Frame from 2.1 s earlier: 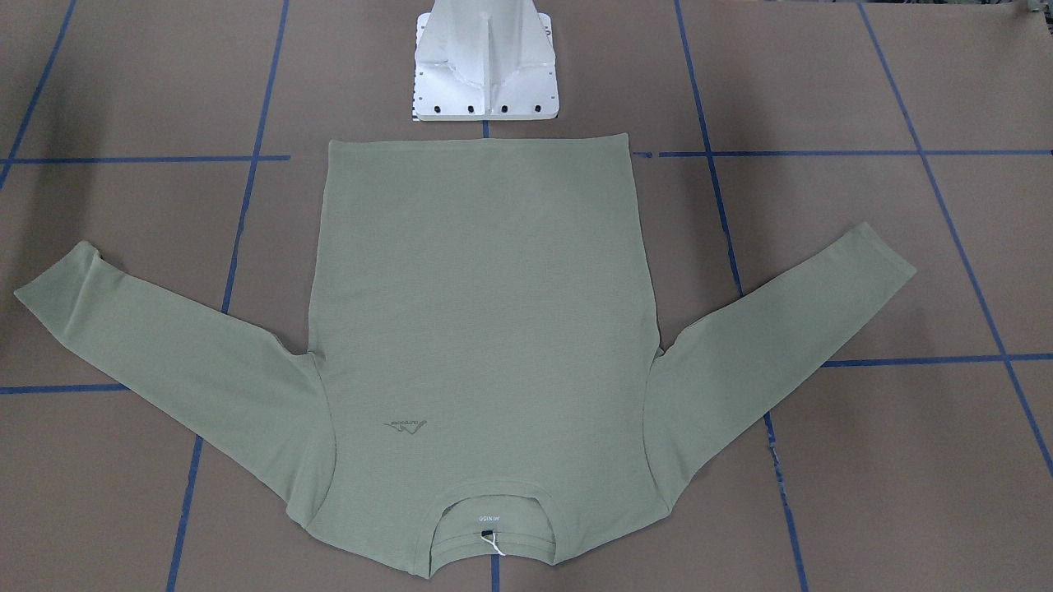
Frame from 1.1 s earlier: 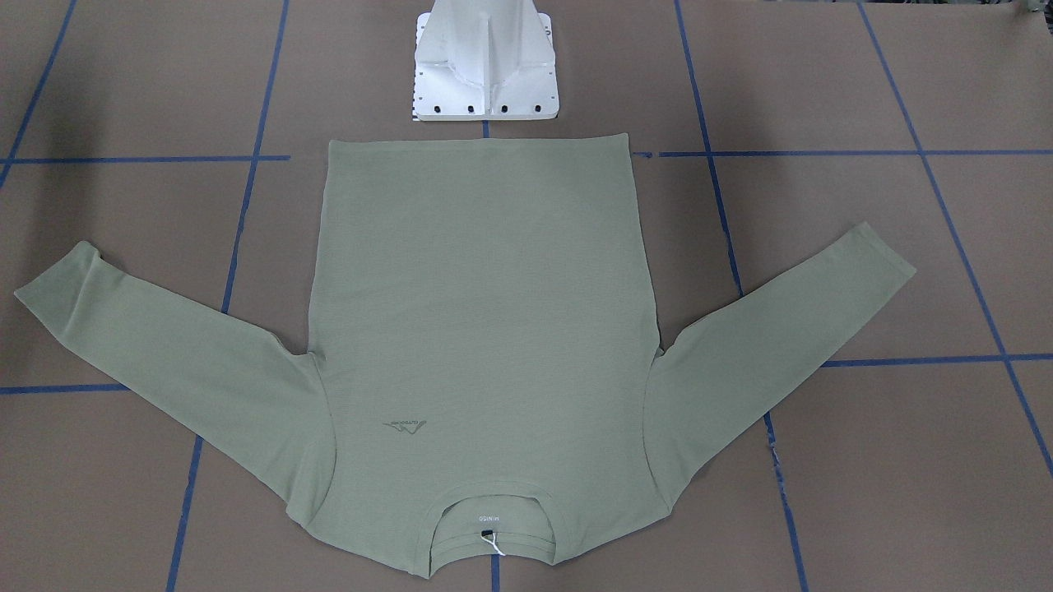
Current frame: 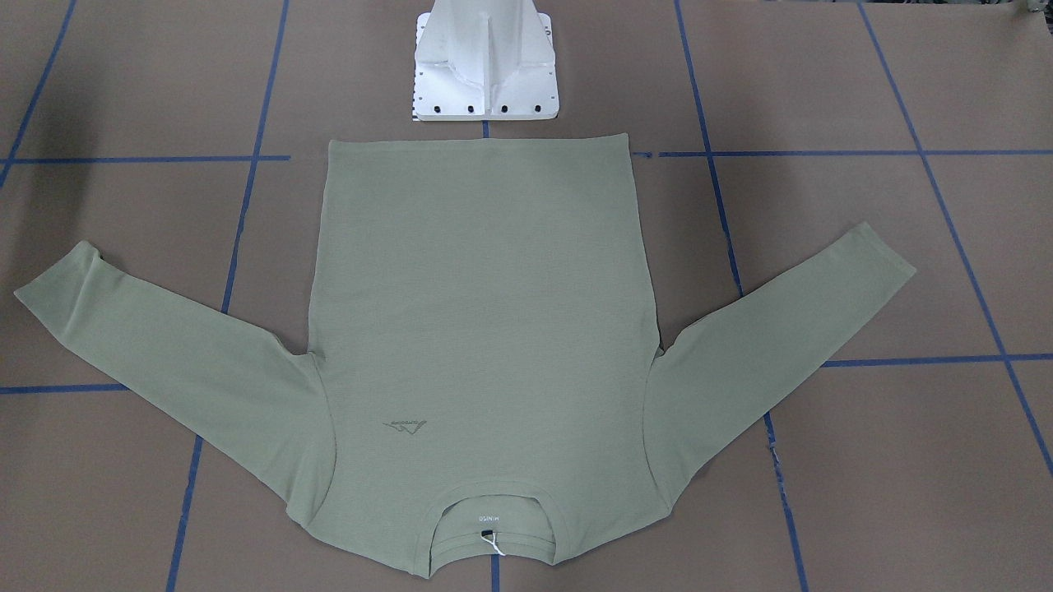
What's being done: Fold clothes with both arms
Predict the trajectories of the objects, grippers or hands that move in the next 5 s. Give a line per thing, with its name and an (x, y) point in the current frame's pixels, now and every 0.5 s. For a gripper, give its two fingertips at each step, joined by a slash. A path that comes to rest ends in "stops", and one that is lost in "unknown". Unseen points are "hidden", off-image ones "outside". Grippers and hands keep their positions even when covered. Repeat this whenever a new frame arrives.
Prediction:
green long-sleeved shirt: (479, 352) (479, 352) (479, 352) (479, 352) (479, 352) (479, 352) (480, 352) (485, 352) (495, 353) (506, 353) (511, 353)
robot's right gripper: outside outside (6, 278)/outside (40, 290)/(3, 288) (51, 294)/(17, 292) (49, 296)/(17, 293) (36, 298)/(34, 298) (44, 292)/(43, 292) (82, 297)/(81, 296) (255, 335)/(253, 334) (479, 409)/(477, 408)

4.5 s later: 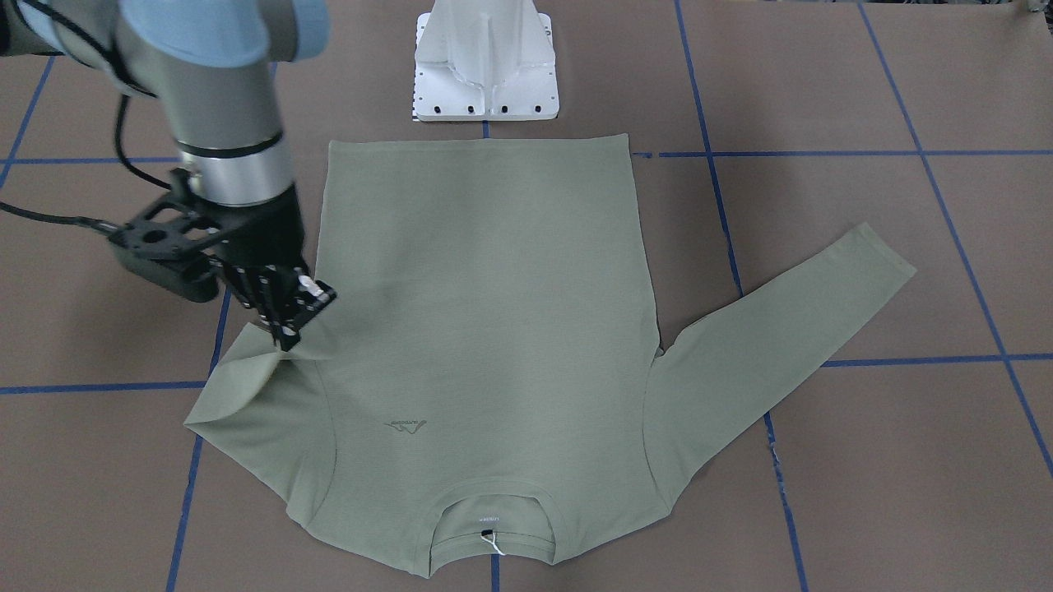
robot's left gripper: outside outside outside outside outside outside outside/(1044, 244) (1000, 287)/(929, 261) (941, 267)/(879, 243) (903, 252)/(847, 231) (892, 241)/(841, 220)
robot's right gripper: (274, 341)/(272, 340) (489, 411)/(487, 410) (579, 380)/(577, 379) (620, 355)/(618, 355) (640, 347)/(625, 343) (666, 361)/(591, 337) (520, 408)/(431, 385) (147, 418)/(41, 423) outside outside outside

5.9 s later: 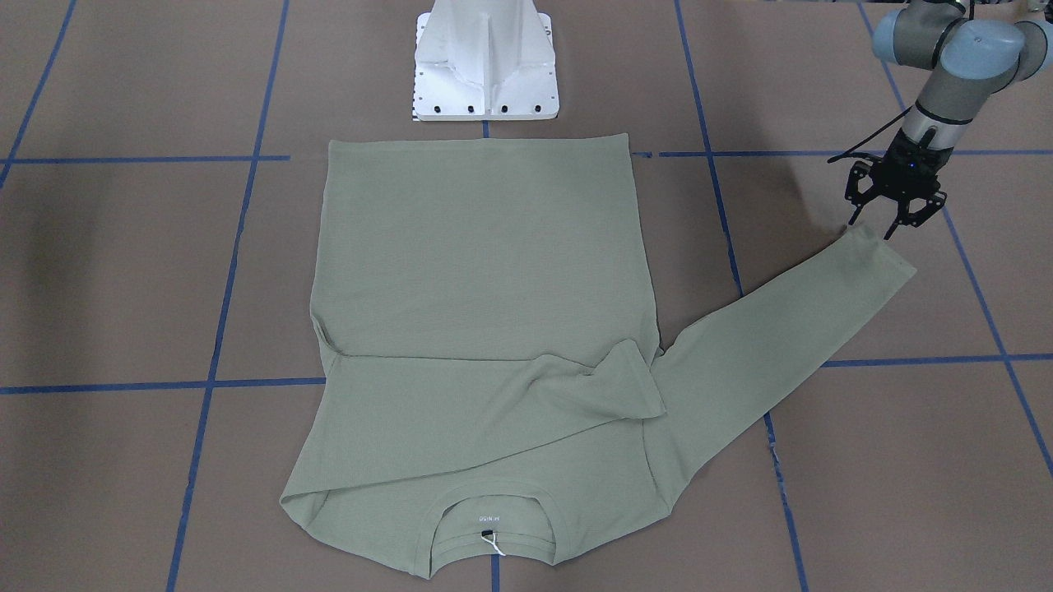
green long-sleeved shirt: (520, 352) (520, 352) (520, 352) (512, 352) (502, 352) (492, 352) (488, 351) stops
robot's left gripper: (884, 238)/(852, 224) (875, 237)/(858, 230) (869, 243)/(868, 243) (854, 276)/(853, 276) (754, 342)/(754, 341) (582, 370)/(581, 370) (423, 340)/(422, 340) (363, 317)/(362, 316) (342, 287)/(333, 282) (426, 323)/(370, 287) (622, 316)/(557, 283)
robot's right gripper: outside outside outside outside outside outside outside outside outside outside (67, 349)/outside

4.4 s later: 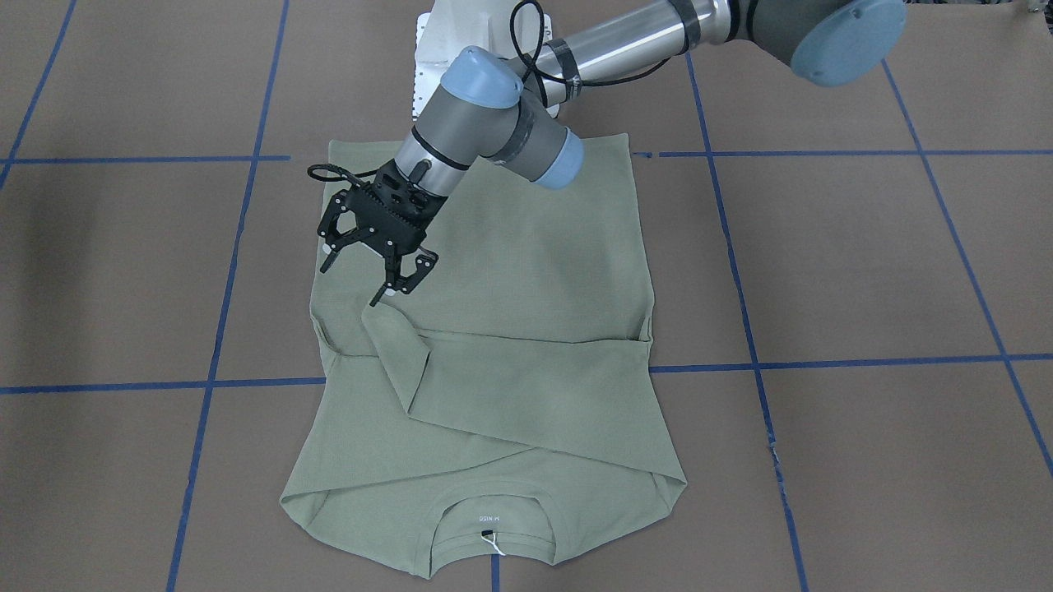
robot's left gripper: (397, 313)/(347, 280) (580, 323)/(518, 290) (768, 300)/(699, 268) (875, 285)/(805, 249) (879, 275)/(814, 238) stops
robot's right gripper: outside (14, 341)/outside (254, 354)/(177, 359) (393, 343)/(324, 341) (448, 360)/(392, 356) (444, 355)/(398, 353) (440, 345)/(403, 345) (434, 342)/(405, 341) (410, 345)/(410, 345) (368, 365)/(367, 365) (327, 395)/(303, 398)

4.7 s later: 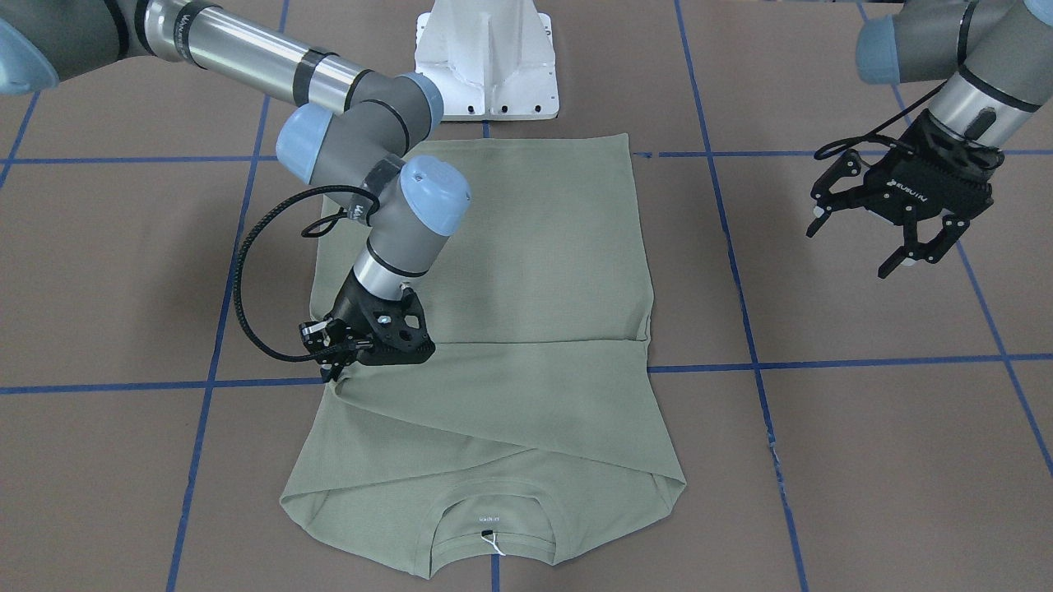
robot's left gripper: (877, 274)/(812, 236) (876, 273)/(811, 236) (869, 269)/(803, 236) (828, 242)/(774, 217) (725, 201)/(682, 186) (661, 174)/(630, 171) (635, 150)/(606, 149) (633, 139)/(603, 138) (633, 140)/(604, 139) (629, 138)/(602, 137) (618, 139)/(607, 138)
robot's right gripper: (334, 376)/(333, 376) (336, 402)/(294, 408) (359, 348)/(287, 354) (346, 255)/(296, 253) (311, 205)/(276, 201) (320, 188)/(289, 182) (329, 182)/(296, 176) (332, 180)/(299, 174) stops

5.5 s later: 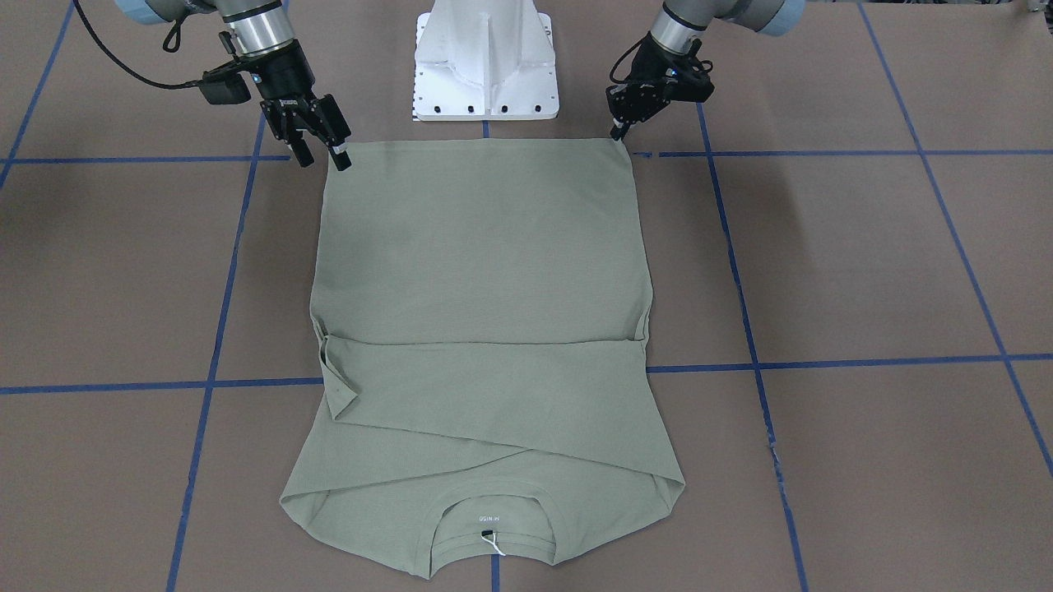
green long-sleeved shirt: (482, 350) (482, 350) (482, 350) (482, 349) (482, 349) (482, 349) (482, 327) (483, 283) (485, 288) (488, 329) (490, 365)
robot's left gripper: (615, 139)/(615, 139) (612, 134)/(611, 134) (603, 124)/(602, 124) (600, 122)/(599, 122) (600, 122)/(600, 122) (600, 121)/(600, 121) (598, 105)/(597, 105) (621, 21)/(621, 21) (632, 42)/(631, 42) (658, 181)/(657, 181) (680, 279)/(679, 279)
robot's right gripper: (345, 171)/(311, 168) (344, 171)/(314, 164) (351, 158)/(321, 150) (353, 150)/(320, 143) (352, 152)/(322, 146) (349, 152)/(338, 150) (340, 144)/(339, 144) (320, 62)/(319, 62) (325, 63)/(324, 63) (335, 167)/(333, 167) (319, 292)/(317, 292)

